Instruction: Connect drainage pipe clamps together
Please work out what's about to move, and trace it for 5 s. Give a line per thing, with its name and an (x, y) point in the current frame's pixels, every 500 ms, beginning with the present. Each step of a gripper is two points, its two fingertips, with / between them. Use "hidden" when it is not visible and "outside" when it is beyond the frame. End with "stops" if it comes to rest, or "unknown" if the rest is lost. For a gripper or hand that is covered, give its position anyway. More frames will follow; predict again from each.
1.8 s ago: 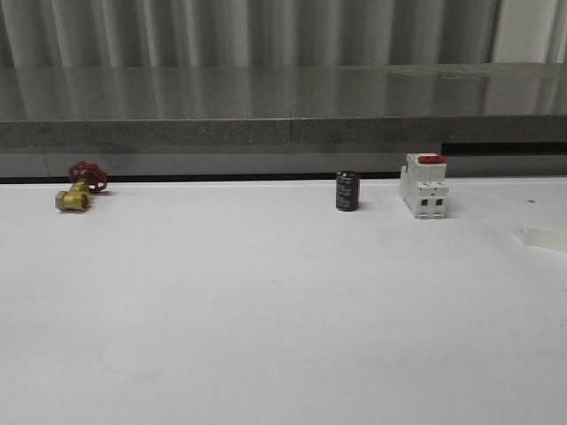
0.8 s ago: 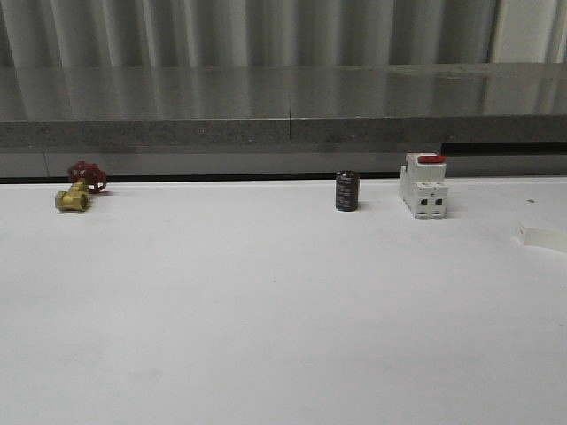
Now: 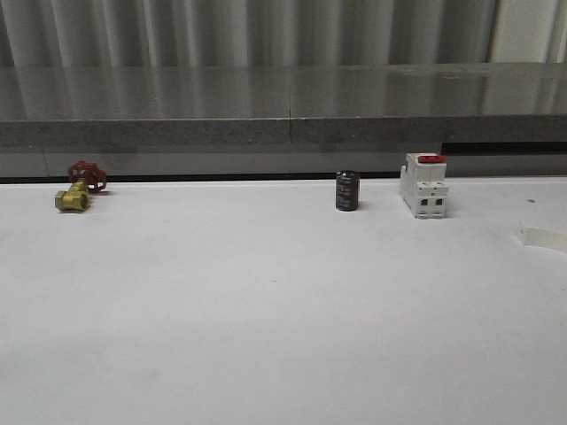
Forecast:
white half-ring pipe clamp: hidden hidden hidden hidden (138, 239) (195, 253) (205, 260) stops
robot's left gripper: outside outside outside outside (102, 246)/(116, 244) (170, 264)/(184, 261) (160, 267)/(192, 260) (124, 186)/(126, 186) outside outside outside

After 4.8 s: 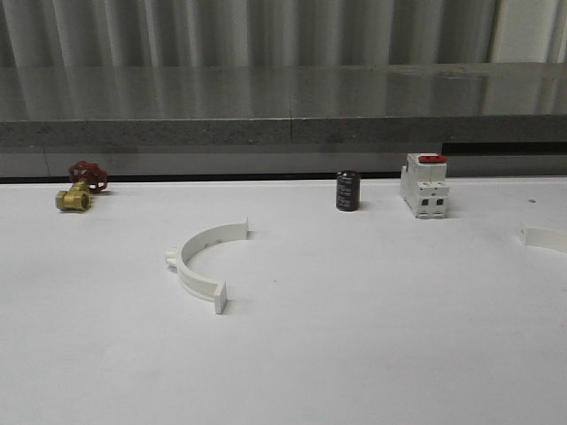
white half-ring pipe clamp: (565, 253) (565, 253) (565, 253) (565, 253) (565, 253) (565, 253) (565, 252) (539, 233) (432, 236) (326, 238) (291, 249)
robot's right gripper: outside outside outside outside outside outside outside outside (453, 235)/(478, 241) (345, 234)/(366, 238) (299, 261)/(318, 264)

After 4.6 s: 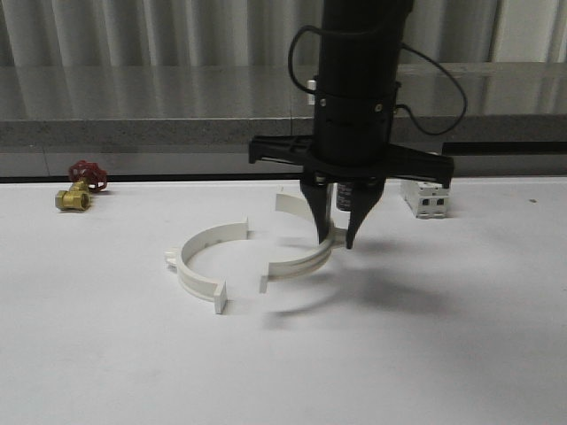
white half-ring pipe clamp: (305, 239) (288, 251) (271, 263) stops
robot's right gripper: (328, 239)/(348, 243) (296, 260)/(315, 264) (291, 264)/(310, 269) (283, 252)/(323, 260) (323, 176)/(341, 173) (477, 139)/(477, 139) outside outside outside outside outside

